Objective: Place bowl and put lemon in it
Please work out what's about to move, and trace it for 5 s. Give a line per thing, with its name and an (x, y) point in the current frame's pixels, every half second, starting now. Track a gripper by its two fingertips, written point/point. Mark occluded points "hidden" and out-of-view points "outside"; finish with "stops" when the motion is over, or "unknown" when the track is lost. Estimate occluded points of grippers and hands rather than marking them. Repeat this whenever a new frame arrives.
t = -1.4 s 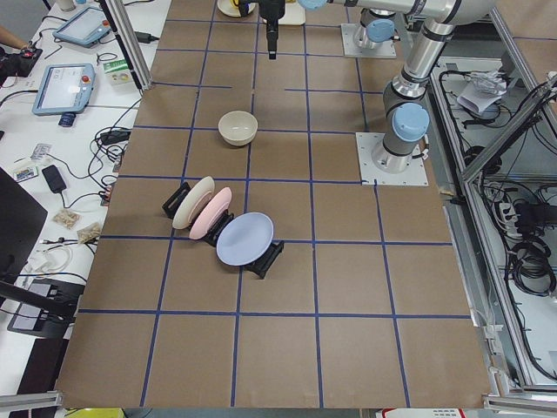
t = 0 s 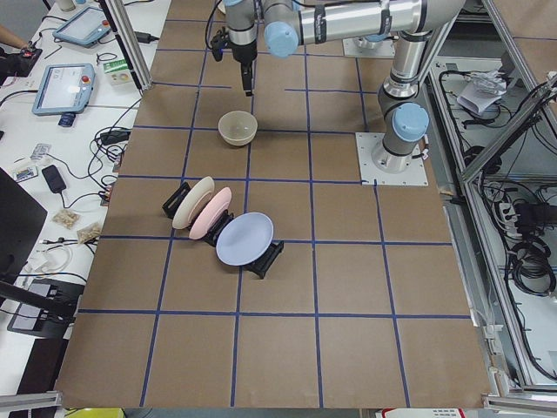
cream bowl: (238, 128) (238, 128) (238, 128) (238, 128) (238, 128) (238, 127) (236, 120) (242, 93) (248, 73) (249, 75) (250, 78)
right gripper: (249, 96)/(249, 89) (241, 129)/(241, 121) (239, 145)/(239, 137) (239, 151)/(239, 143) (238, 148)/(238, 142) (238, 144)/(238, 141) (235, 136)/(235, 133) (244, 109)/(244, 105) (252, 89)/(252, 85) (254, 93)/(253, 88) (256, 98)/(255, 91)

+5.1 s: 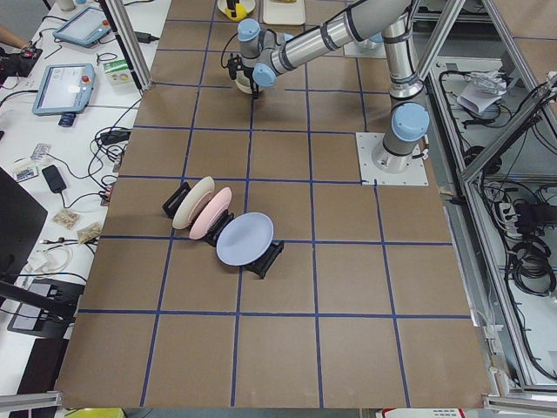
yellow lemon: (236, 11) (240, 29) (244, 47) (246, 57) (249, 65) (252, 71) (253, 75) stops
right gripper: (256, 98)/(255, 91) (259, 74)/(258, 67) (261, 50)/(261, 44) (262, 50)/(262, 44) (263, 59)/(263, 53) (264, 65)/(264, 59) stops
left gripper: (233, 16)/(234, 9) (237, 34)/(238, 26) (241, 51)/(242, 43) (244, 62)/(244, 53) (247, 70)/(247, 62) (249, 76)/(250, 68) (251, 80)/(251, 72) (251, 82)/(251, 73) (251, 82)/(251, 73) (246, 63)/(246, 55) (240, 40)/(240, 33)

